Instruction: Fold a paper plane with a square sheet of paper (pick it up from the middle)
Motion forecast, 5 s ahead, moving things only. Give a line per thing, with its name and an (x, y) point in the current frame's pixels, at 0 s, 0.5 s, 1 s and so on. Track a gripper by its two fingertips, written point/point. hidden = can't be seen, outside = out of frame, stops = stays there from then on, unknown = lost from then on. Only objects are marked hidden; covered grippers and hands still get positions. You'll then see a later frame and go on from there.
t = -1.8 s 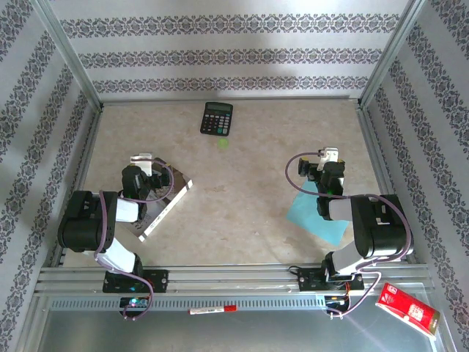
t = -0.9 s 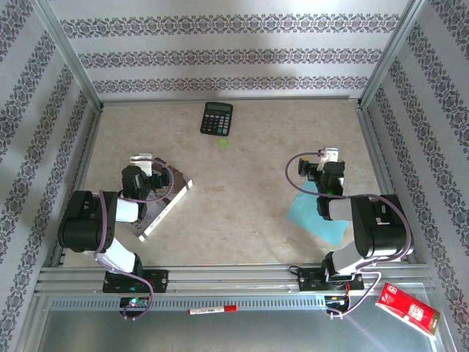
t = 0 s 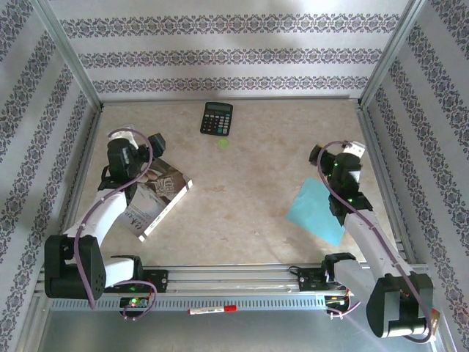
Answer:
light blue square paper: (322, 210) (322, 210) (322, 210) (312, 209) (276, 203) (261, 200) stops
robot's left gripper: (136, 144)/(158, 136) (192, 161)/(215, 159) (194, 168)/(217, 165) (194, 169)/(217, 166) (190, 168)/(214, 166) (192, 181)/(216, 177) (237, 194)/(263, 198) (246, 201)/(270, 211) stops
robot's right gripper: (321, 147)/(345, 159) (306, 198)/(323, 207) (302, 208)/(312, 213) (296, 208)/(303, 211) (261, 203)/(269, 206) (242, 178)/(252, 183) (287, 191)/(300, 198) (308, 180)/(328, 192) stops

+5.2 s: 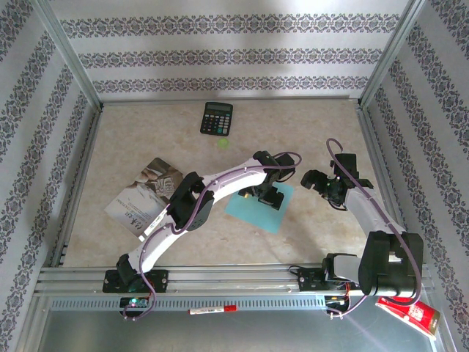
light blue square paper: (261, 200) (260, 203) (259, 205) (255, 188) (246, 199) (243, 205) (243, 203) (240, 203) stops
robot's left gripper: (247, 197)/(270, 207) (248, 198)/(269, 207) (252, 201)/(263, 206) (252, 190)/(257, 189) (241, 201)/(245, 200) (235, 207)/(240, 205) (233, 206)/(244, 203) (228, 204)/(240, 202) (228, 204)/(235, 203) stops
robot's right gripper: (306, 182)/(326, 194) (306, 182)/(326, 194) (305, 182)/(324, 194) (295, 171)/(313, 181) (257, 187)/(267, 190) (250, 194)/(255, 196) (249, 192)/(253, 193) (246, 191)/(250, 192) (248, 185)/(254, 186) (253, 185)/(259, 186) (256, 189)/(261, 190)

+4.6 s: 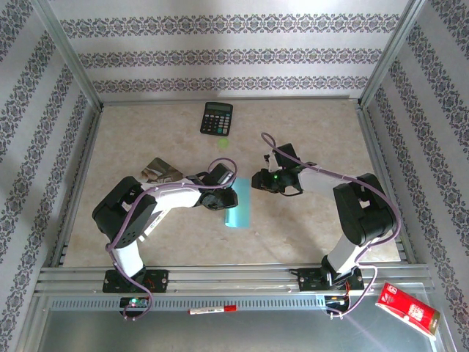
robot's right gripper: (253, 185)/(259, 186) (256, 190)/(261, 191) (260, 193)/(264, 194) (259, 193)/(262, 194) (272, 186)/(276, 187) (275, 185)/(279, 187) (275, 186)/(279, 187) (268, 190)/(271, 191) stops

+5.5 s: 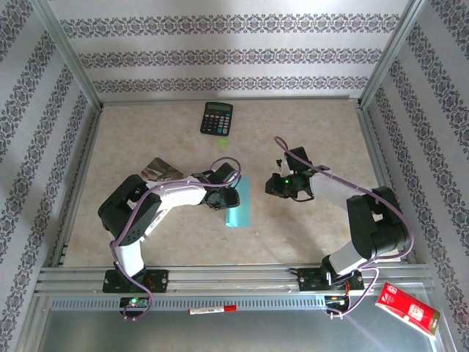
light blue square paper: (237, 202) (237, 202) (237, 202) (237, 202) (236, 203) (227, 207) (222, 210) stops
robot's left gripper: (227, 205)/(235, 203) (227, 205)/(234, 204) (227, 205)/(234, 204) (227, 205)/(234, 204) (227, 205)/(233, 204) (211, 212)/(217, 211) stops

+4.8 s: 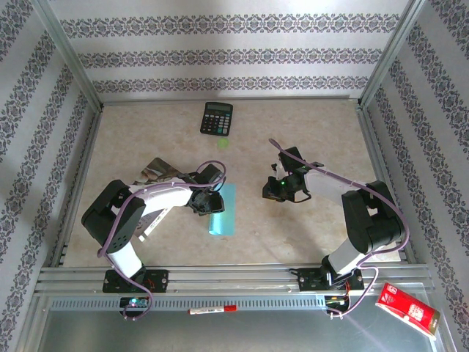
robot's right gripper: (264, 197)/(266, 198) (264, 197)/(266, 198) (264, 197)/(266, 198) (264, 197)/(266, 198) (264, 197)/(266, 198) (264, 197)/(266, 198) (264, 197)/(266, 198) (264, 198)/(266, 198) (264, 198)/(266, 198) (260, 198)/(260, 198) (234, 205)/(234, 205)

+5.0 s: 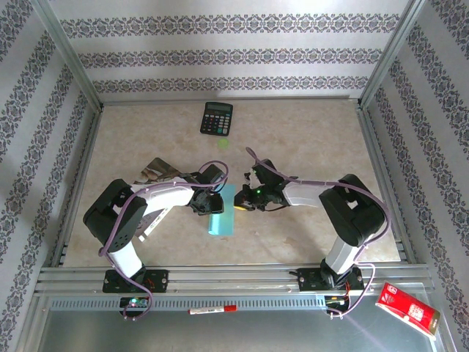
robot's left gripper: (210, 212)/(218, 211) (210, 212)/(218, 211) (210, 212)/(220, 211) (198, 204)/(214, 202) (214, 207)/(219, 206) (208, 207)/(214, 206) (216, 200)/(221, 198) (214, 194)/(221, 191) (215, 187)/(220, 184) (209, 186)/(216, 182) (209, 204)/(215, 201)

